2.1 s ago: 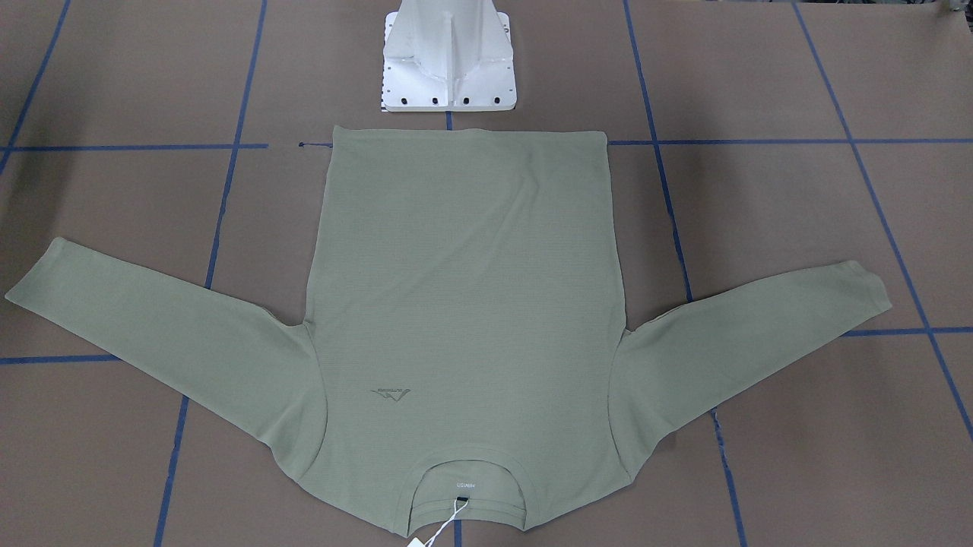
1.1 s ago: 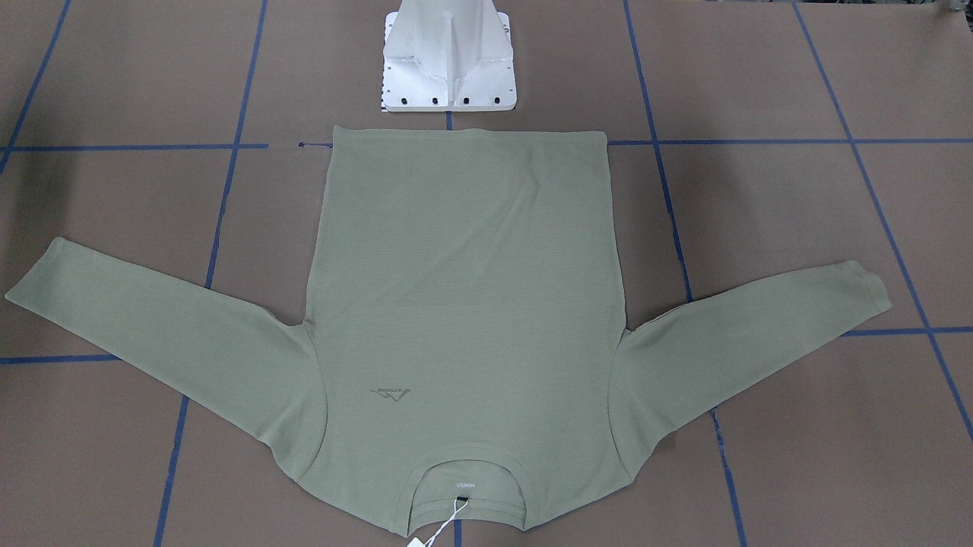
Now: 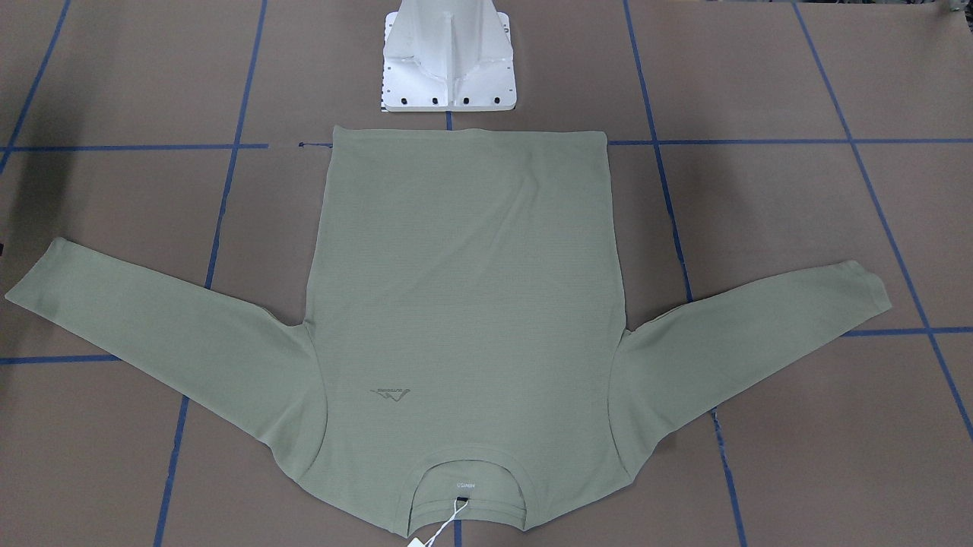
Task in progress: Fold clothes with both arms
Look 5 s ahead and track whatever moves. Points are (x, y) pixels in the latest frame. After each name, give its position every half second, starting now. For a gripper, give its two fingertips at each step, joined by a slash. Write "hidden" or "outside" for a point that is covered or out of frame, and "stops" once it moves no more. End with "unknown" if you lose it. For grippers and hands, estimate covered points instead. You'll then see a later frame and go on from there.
green long-sleeved shirt: (459, 333) (459, 333) (459, 333) (459, 333) (459, 333) (459, 333) (459, 333) (460, 333) (463, 334) (473, 335) (485, 336)
robot's right gripper: (2, 253)/outside (54, 258)/outside (59, 260)/(4, 272) (61, 264)/(7, 275) (63, 265)/(12, 275) (57, 267)/(24, 274) (48, 269)/(41, 270) (52, 265)/(51, 265) (96, 294)/(95, 295) (215, 328)/(213, 329) (366, 346)/(364, 346)

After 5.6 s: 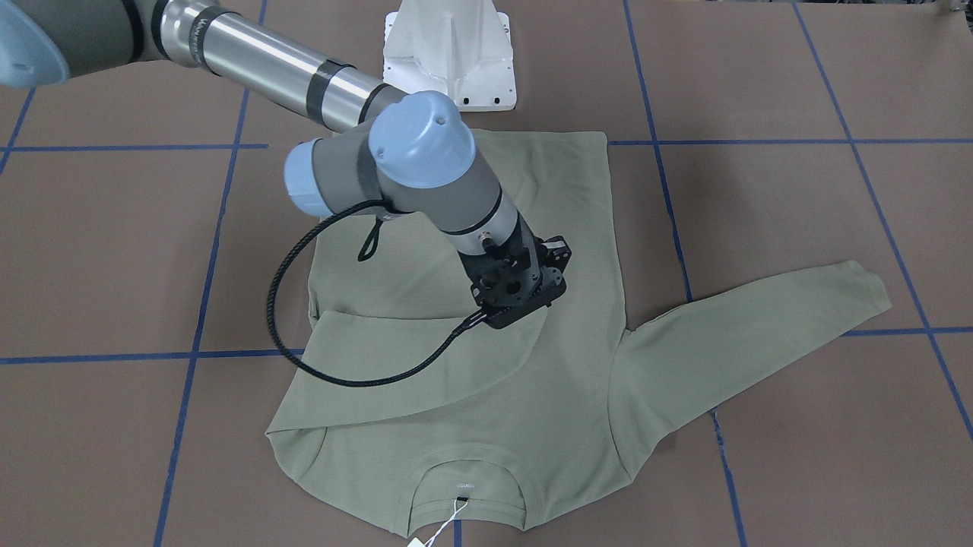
robot's left gripper: outside outside outside outside outside/(969, 237) (964, 249)/(915, 253) (921, 260)/(880, 271) (901, 273)/(862, 286) (890, 280)/(852, 292) (880, 285)/(850, 294) (861, 290)/(858, 291)
robot's right gripper: (541, 304)/(540, 305) (581, 280)/(580, 281) (616, 260)/(614, 261) (642, 242)/(605, 262) (598, 254)/(540, 271) (422, 264)/(359, 276) (261, 263)/(195, 281) (211, 257)/(144, 276) stops

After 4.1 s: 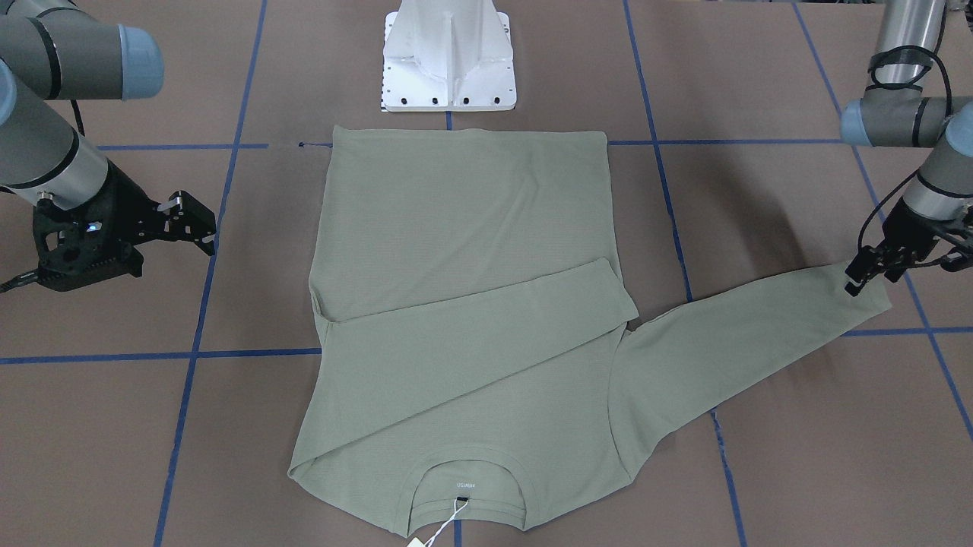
green long-sleeved shirt: (505, 336) (505, 336) (504, 336) (500, 336) (488, 337) (475, 337) stops
robot's left gripper: (888, 280)/(850, 292) (877, 286)/(852, 295) (858, 289)/(856, 290) (821, 294)/(820, 295) (682, 307)/(681, 308) (470, 294)/(468, 295) (374, 282)/(372, 283) (348, 265)/(336, 271) (362, 269)/(314, 281) (420, 268)/(367, 278) (521, 242)/(468, 245)
robot's right gripper: (211, 251)/(145, 271) (212, 250)/(145, 270) (206, 249)/(139, 268) (167, 229)/(101, 244) (124, 209)/(58, 220) (98, 196)/(34, 206) (95, 197)/(31, 207) (97, 198)/(34, 208) (102, 197)/(40, 207) (140, 198)/(80, 206) (228, 189)/(174, 193)

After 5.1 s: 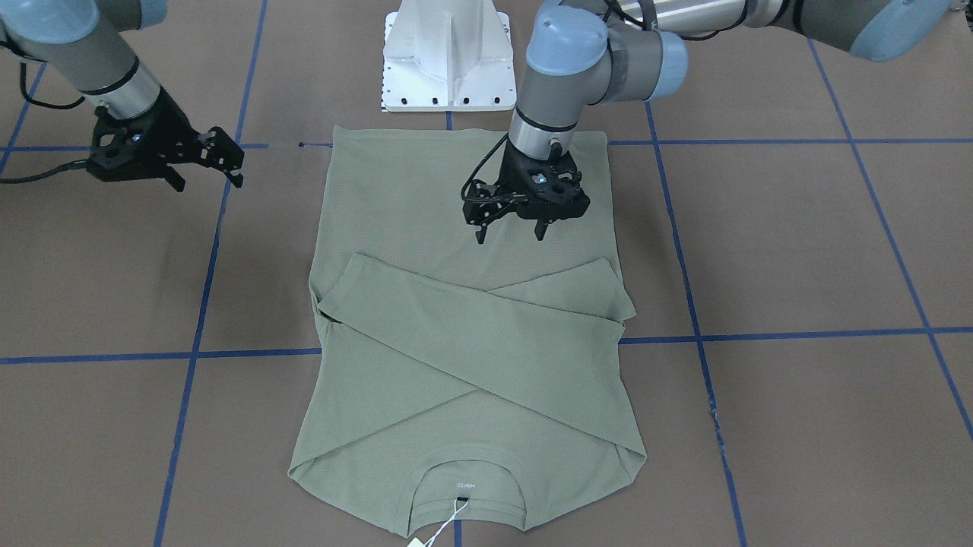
robot's left gripper: (534, 238)/(480, 241) (606, 210)/(552, 208) (617, 202)/(563, 199) (616, 199)/(562, 196) stops
robot's right gripper: (239, 185)/(186, 189) (313, 143)/(265, 145) (344, 123)/(298, 124) (362, 126)/(316, 126) (360, 132)/(316, 131) (356, 138)/(316, 138) (361, 139)/(328, 139) (360, 142)/(333, 141) (357, 144)/(330, 143) (352, 144)/(334, 143) (347, 142)/(345, 142)

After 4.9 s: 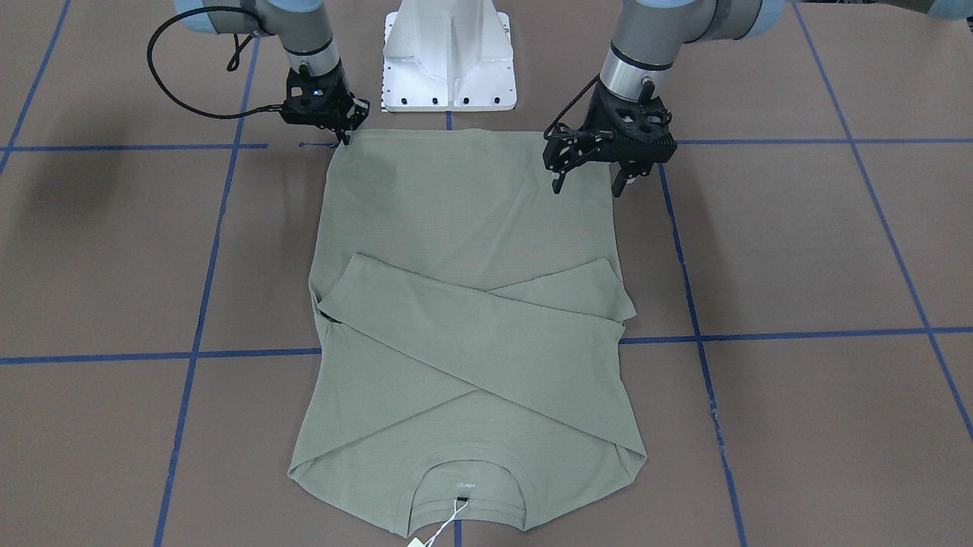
robot's left gripper: (613, 195)/(558, 191) (628, 191)/(577, 193) (631, 171)/(586, 175) (609, 144)/(567, 150) (613, 141)/(572, 147) (613, 141)/(575, 147) (611, 140)/(575, 145) (606, 139)/(577, 144) (596, 140)/(582, 142) (588, 137)/(586, 137) (584, 116)/(582, 116)
robot's right gripper: (346, 143)/(344, 143) (354, 131)/(352, 131) (354, 130)/(353, 130) (354, 131)/(352, 131) (353, 132)/(352, 132) (352, 133)/(350, 133) (350, 135)/(349, 135) (350, 135)/(349, 135) (348, 137)/(347, 137) (346, 137)/(344, 137) (327, 132)/(326, 131)

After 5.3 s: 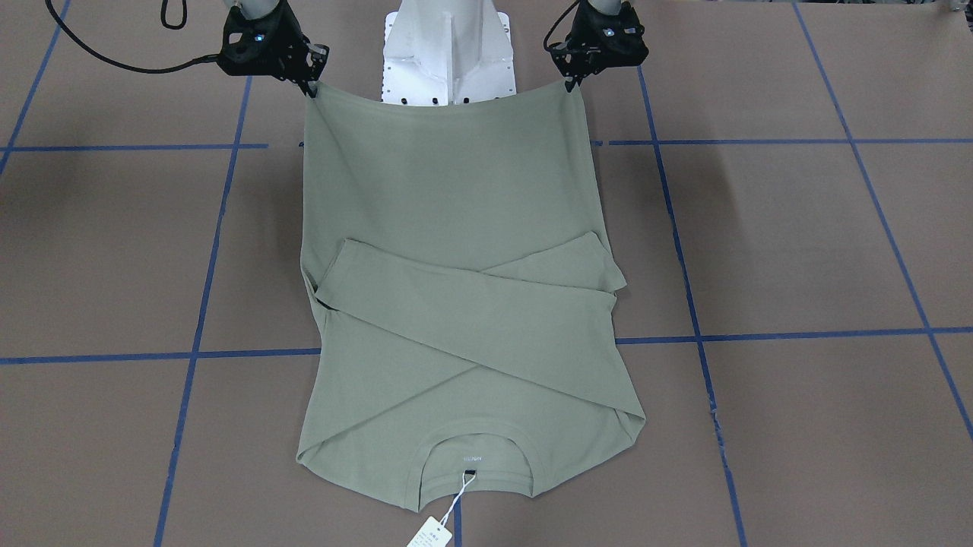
green long-sleeved shirt: (462, 301) (452, 264) (443, 231) (444, 251) (445, 271) (445, 291) (444, 299) (444, 304) stops
robot's left gripper: (572, 91)/(570, 91) (563, 51)/(561, 51) (560, 43)/(558, 43) (570, 78)/(568, 78) (578, 128)/(575, 128) (603, 179)/(601, 180) (607, 240)/(604, 240) (626, 300)/(623, 301) (615, 325)/(613, 325) (616, 338)/(614, 339) (614, 346)/(611, 347)
robot's right gripper: (314, 97)/(313, 97) (308, 37)/(306, 38) (308, 40)/(306, 40) (307, 95)/(306, 95) (300, 160)/(298, 160) (293, 226)/(292, 225) (286, 292)/(285, 292) (272, 342)/(271, 341) (269, 359)/(268, 359) (271, 365)/(269, 364) (276, 370)/(274, 369)

